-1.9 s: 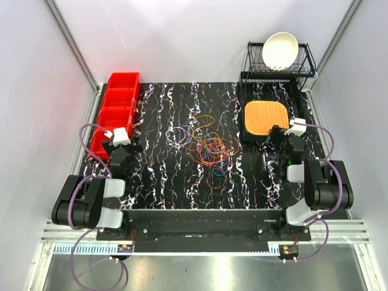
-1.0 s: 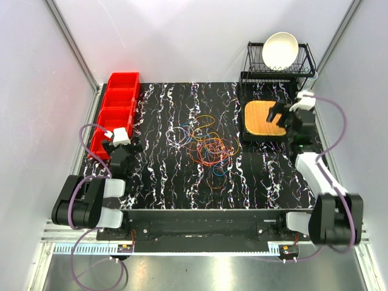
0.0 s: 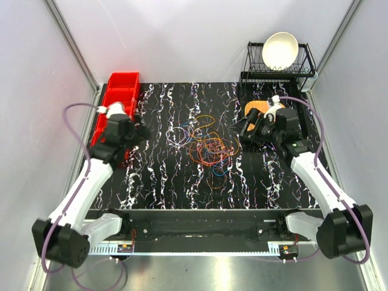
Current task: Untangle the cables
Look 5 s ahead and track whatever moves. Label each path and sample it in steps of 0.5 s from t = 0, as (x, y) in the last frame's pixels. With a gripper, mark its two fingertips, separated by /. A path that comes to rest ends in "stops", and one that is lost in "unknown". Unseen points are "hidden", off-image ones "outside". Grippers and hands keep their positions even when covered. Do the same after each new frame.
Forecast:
white cable: (178, 136) (178, 136) (178, 136) (179, 137) (177, 137) (186, 135) (192, 136) stops
left gripper: (137, 116)/(148, 135) (157, 123)/(163, 138) (177, 129)/(179, 141) (181, 133)/(181, 140) (181, 130)/(182, 133) (191, 134)/(193, 137) (192, 135)/(196, 137) (184, 129)/(191, 130) (184, 113)/(188, 123) (185, 99)/(185, 117) (184, 125)/(184, 130)
right gripper: (230, 127)/(246, 138) (230, 132)/(244, 142) (229, 137)/(242, 146) (228, 139)/(242, 147) (227, 140)/(241, 147) (228, 141)/(241, 148) (229, 142)/(241, 148) (229, 144)/(241, 149) stops

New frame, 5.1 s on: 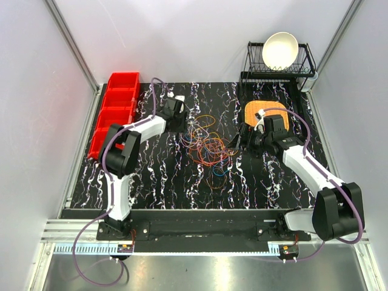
white cable: (194, 136) (193, 131) (176, 112) (158, 91) (145, 81) (132, 72) (126, 73) (123, 62) (118, 67) (123, 77) (124, 79)
left gripper: (184, 126)/(184, 130) (183, 120)/(184, 122) (164, 100)/(166, 102) (145, 78)/(147, 81) (133, 56)/(135, 59) (125, 51)/(128, 53) (119, 46)/(121, 48) (116, 44)/(118, 46) (105, 50)/(111, 47) (90, 61)/(108, 42) (99, 60)/(122, 39)
right gripper: (227, 146)/(239, 150) (227, 147)/(239, 150) (228, 141)/(241, 148) (230, 136)/(243, 146) (227, 133)/(243, 146) (226, 135)/(242, 148) (226, 137)/(242, 149) (226, 139)/(241, 150) (226, 141)/(241, 150) (225, 142)/(240, 151) (229, 143)/(244, 152)

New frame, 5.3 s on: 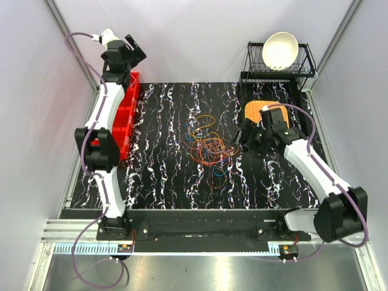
orange cable: (211, 152) (211, 152) (211, 152) (211, 152) (209, 141) (206, 130) (208, 145) (209, 144) (211, 141) (212, 119) (218, 123)
pink cable: (211, 150) (211, 150) (211, 150) (211, 150) (211, 142) (209, 132) (208, 140) (210, 140) (211, 140) (214, 134) (214, 144)
blue cable: (209, 151) (209, 151) (209, 151) (209, 151) (208, 145) (204, 138) (205, 145) (206, 145) (207, 145) (209, 144) (211, 149)
brown cable: (215, 164) (215, 164) (215, 164) (215, 164) (213, 156) (208, 144) (208, 150) (208, 150) (209, 149) (211, 147) (212, 151)
left gripper: (106, 58)/(132, 38) (159, 118)/(173, 108) (183, 143)/(194, 136) (198, 153)/(206, 150) (198, 134)/(200, 134) (193, 125)/(196, 125) (198, 159)/(202, 157) (201, 157)/(208, 155) (202, 159)/(209, 158) (195, 161)/(202, 161) (192, 160)/(200, 160)
right gripper: (232, 143)/(247, 153) (238, 148)/(255, 157) (235, 154)/(251, 162) (230, 159)/(246, 165) (228, 158)/(243, 165) (224, 153)/(240, 159) (218, 144)/(233, 153) (213, 142)/(225, 149) (213, 136)/(217, 139) (214, 82)/(215, 85) (224, 72)/(226, 75)

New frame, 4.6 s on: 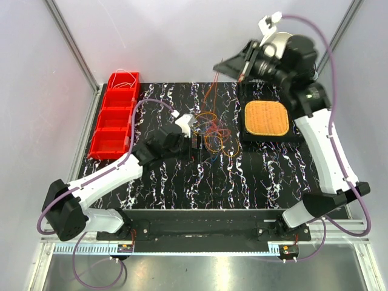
orange cable: (212, 112) (219, 123) (224, 120) (223, 96) (222, 69) (239, 83) (235, 100) (231, 117) (237, 132) (230, 162) (226, 170)
pink cable: (215, 133) (214, 145) (217, 150) (210, 129) (202, 103) (199, 106) (206, 128) (213, 150) (213, 155) (209, 155) (208, 155)
blue cable: (210, 144) (212, 150) (217, 152) (208, 134) (198, 112) (196, 109) (204, 119) (213, 130) (212, 133) stops
brown cable: (212, 147) (213, 152) (214, 155) (209, 139) (203, 119) (206, 112) (209, 126) (212, 140) (211, 142) stops
left gripper: (193, 162)/(200, 162) (196, 159)/(203, 159) (213, 155)/(217, 154) (204, 135)/(207, 135) (191, 113)/(193, 114) (179, 100)/(181, 113) (188, 122)/(195, 119) (196, 144)/(209, 126) (179, 149)/(197, 151) (168, 144)/(190, 148) (171, 147)/(191, 149)
right gripper: (213, 67)/(215, 70) (223, 73)/(225, 75) (219, 73)/(221, 75) (230, 58)/(231, 61) (243, 41)/(245, 44) (261, 37)/(263, 40) (255, 49)/(256, 52) (248, 62)/(250, 64) (243, 80)/(245, 83) (236, 112)/(248, 120) (239, 129)/(254, 138)

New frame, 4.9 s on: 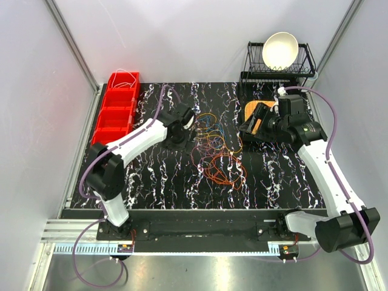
pink cable: (208, 155) (208, 155) (208, 154) (209, 153) (196, 129) (181, 117) (182, 118) (182, 122) (181, 124) (180, 124) (177, 122)
brown cable: (209, 142) (209, 142) (209, 142) (209, 142) (204, 136) (197, 129) stops
left gripper: (169, 147)/(190, 150) (183, 145)/(198, 145) (193, 142)/(201, 141) (195, 140)/(198, 141) (178, 101)/(180, 103) (158, 71)/(160, 74) (159, 79)/(161, 80) (159, 83)/(162, 84) (158, 85)/(160, 87) (156, 88)/(158, 89) (153, 93)/(155, 94)
right gripper: (239, 128)/(255, 137) (238, 133)/(253, 142) (237, 136)/(251, 145) (235, 136)/(249, 145) (235, 135)/(249, 145) (235, 134)/(249, 145) (229, 133)/(245, 142) (218, 137)/(232, 145) (204, 142)/(216, 149) (191, 142)/(201, 149) (192, 132)/(196, 136)

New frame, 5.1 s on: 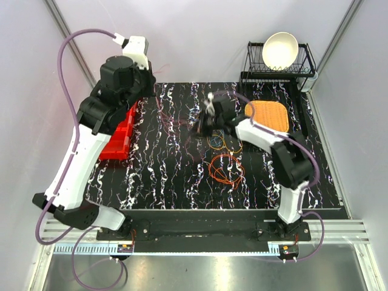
pink cable: (177, 121) (180, 124) (186, 129) (190, 147) (191, 162) (192, 164) stops
left gripper: (152, 93)/(155, 95) (162, 112)/(163, 114) (173, 122)/(175, 124) (174, 144)/(174, 147) (174, 156)/(175, 159) (177, 152)/(176, 162) (172, 151)/(172, 166) (172, 154)/(173, 169) (173, 156)/(173, 171) (178, 158)/(176, 171) (182, 157)/(180, 169)
right gripper: (192, 130)/(195, 134) (187, 114)/(189, 117) (183, 107)/(186, 110) (184, 131)/(187, 134) (184, 145)/(187, 148) (183, 149)/(190, 153) (181, 151)/(192, 155) stops

